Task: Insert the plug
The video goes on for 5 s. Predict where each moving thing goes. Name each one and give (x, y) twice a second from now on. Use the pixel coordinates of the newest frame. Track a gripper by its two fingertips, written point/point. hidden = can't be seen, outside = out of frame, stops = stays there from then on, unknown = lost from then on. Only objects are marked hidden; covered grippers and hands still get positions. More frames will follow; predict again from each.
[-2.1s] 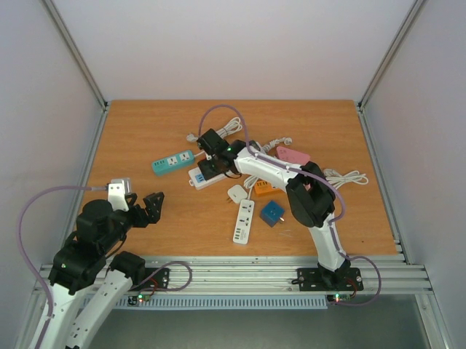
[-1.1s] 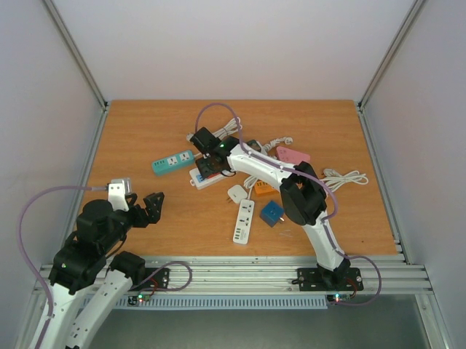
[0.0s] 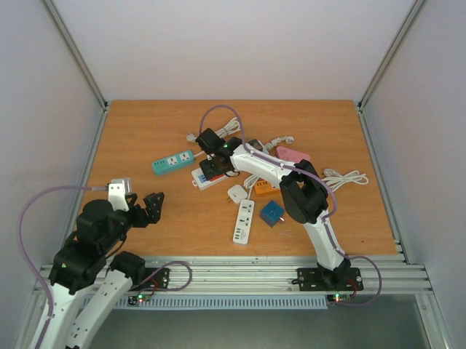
pink triangular socket adapter: (291, 159) (291, 159) (291, 159) (291, 159) (291, 159) (291, 159) (291, 159) (291, 159) (289, 158) (286, 153) (283, 147)
robot's left gripper: (137, 195)/(163, 194) (137, 195)/(163, 194) (136, 195)/(162, 194) (136, 195)/(162, 194) (136, 195)/(162, 194) (136, 195)/(162, 194) (136, 195)/(162, 193) (150, 189)/(176, 187) (156, 181)/(180, 176) (167, 178)/(189, 173) (168, 178)/(190, 173)
robot's right gripper: (207, 177)/(220, 168) (208, 178)/(220, 168) (208, 178)/(220, 169) (209, 181)/(220, 171) (208, 178)/(221, 167) (213, 178)/(232, 163) (262, 181)/(285, 174) (285, 168)/(303, 177) (288, 158)/(299, 169) (286, 155)/(293, 161) (286, 150)/(292, 154)

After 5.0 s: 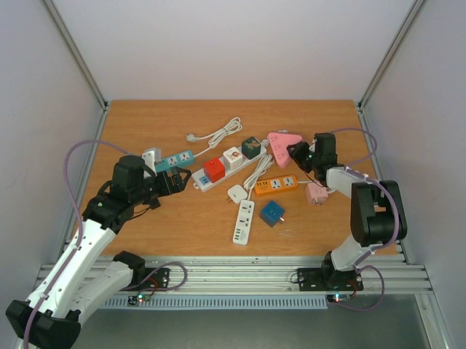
pink triangular socket adapter: (283, 147) (276, 135) (233, 152) (229, 159) (229, 160) (223, 158) (187, 151) (180, 152) (180, 153) (179, 159) (177, 159)
robot's left gripper: (168, 178)/(190, 173) (168, 177)/(190, 172) (182, 169)/(200, 162) (200, 163)/(212, 154) (206, 164)/(214, 158) (208, 160)/(210, 157) (170, 155)/(175, 149) (170, 159)/(171, 152) (166, 156)/(166, 148) (170, 165)/(169, 157) (166, 166)/(166, 159)
robot's right gripper: (286, 149)/(292, 153) (282, 138)/(288, 140) (246, 154)/(248, 155) (239, 158)/(240, 159) (240, 160)/(239, 160) (239, 159)/(238, 160) (246, 164)/(256, 163) (249, 173)/(262, 171) (250, 176)/(263, 174) stops

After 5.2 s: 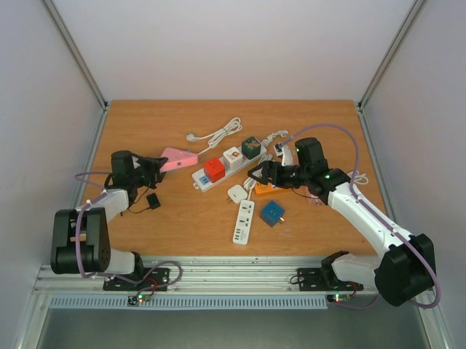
pink triangular socket adapter: (177, 159) (178, 160) (178, 162) (178, 165) (178, 167) (178, 170) (178, 172) stops
robot's left gripper: (166, 166)/(166, 159) (168, 167)/(167, 160) (168, 171)/(168, 164) (168, 173)/(168, 167) (168, 180)/(168, 171) (168, 183)/(168, 174) (168, 186)/(168, 176) (168, 186)/(168, 176) (166, 186)/(165, 176) (165, 184)/(164, 174) (162, 192)/(162, 175)
robot's right gripper: (247, 177)/(261, 176) (247, 178)/(260, 176) (246, 176)/(259, 174) (241, 175)/(256, 171) (214, 172)/(231, 165) (183, 178)/(197, 169) (168, 169)/(179, 161) (173, 166)/(182, 161) (172, 169)/(182, 164) (167, 170)/(183, 161) (173, 153)/(193, 140)

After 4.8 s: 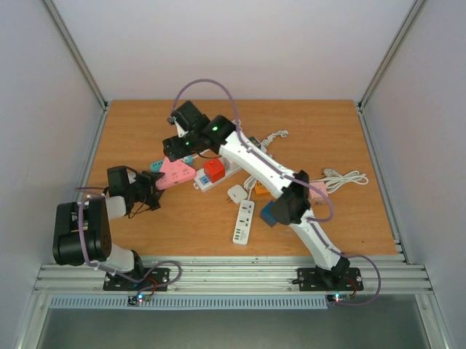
blue cube adapter: (272, 214) (272, 214) (272, 214) (272, 214) (272, 214) (272, 214) (272, 214) (274, 214) (278, 212) hidden (250, 163)
robot's left gripper: (163, 188)/(163, 174) (151, 189)/(155, 171) (152, 168)/(162, 159) (160, 167)/(169, 161) (163, 163)/(170, 159) (159, 163)/(172, 157) (159, 160)/(173, 153) (165, 165)/(179, 159) (164, 165)/(179, 159) (174, 165)/(189, 158) (210, 168)/(226, 164)
robot's right gripper: (166, 157)/(184, 145) (193, 170)/(212, 156) (219, 187)/(238, 174) (226, 199)/(245, 187) (225, 200)/(244, 191) (251, 196)/(277, 189) (261, 214)/(284, 202) (267, 219)/(287, 206) (268, 214)/(283, 206) (268, 194)/(285, 188) (248, 162)/(264, 159)

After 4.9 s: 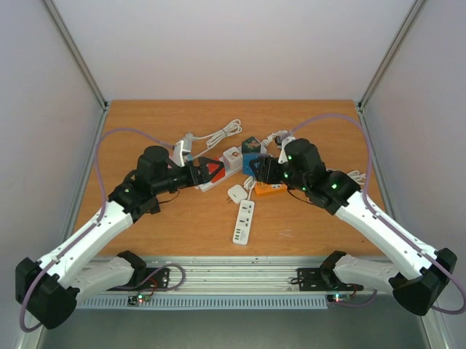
blue cube adapter: (252, 164) (239, 151) (227, 137) (224, 136) (224, 135) (228, 135) (233, 146) (234, 157) (234, 167) (242, 166) (263, 167)
robot's left gripper: (207, 170)/(223, 165) (221, 157)/(230, 154) (223, 151)/(225, 146) (225, 149)/(229, 144) (226, 146)/(228, 143) (225, 144)/(227, 144) (227, 152)/(231, 156) (231, 160)/(232, 166) (231, 167)/(228, 176) (232, 166)/(230, 174) (173, 152)/(195, 159)
robot's right gripper: (250, 166)/(266, 162) (235, 148)/(247, 147) (226, 139)/(234, 141) (225, 139)/(232, 141) (226, 140)/(233, 142) (227, 142)/(232, 142) (237, 162)/(247, 148) (242, 170)/(254, 157) (237, 170)/(242, 162) (234, 173)/(238, 164) (258, 172)/(274, 162)

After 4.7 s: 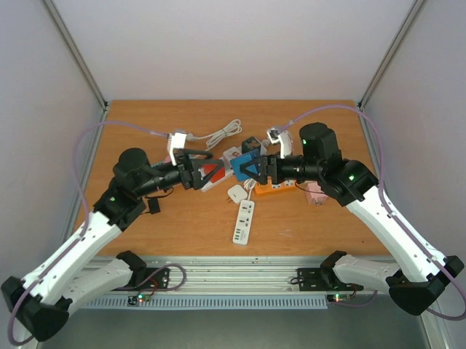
blue cube adapter: (246, 165) (278, 169) hidden (292, 178) (292, 176) (291, 174) (291, 177) (291, 181) (289, 178) stops
robot's left gripper: (212, 154)/(222, 163) (150, 152)/(178, 157) (143, 155)/(174, 161) (147, 155)/(177, 162) stops
robot's right gripper: (241, 173)/(252, 164) (271, 176)/(289, 167) (283, 180)/(300, 175) (283, 183)/(298, 179) (284, 180)/(300, 176) (284, 177)/(300, 173) (283, 181)/(299, 177) (284, 186)/(300, 183) (280, 184)/(297, 179) (279, 181)/(295, 177) (284, 177)/(310, 172)

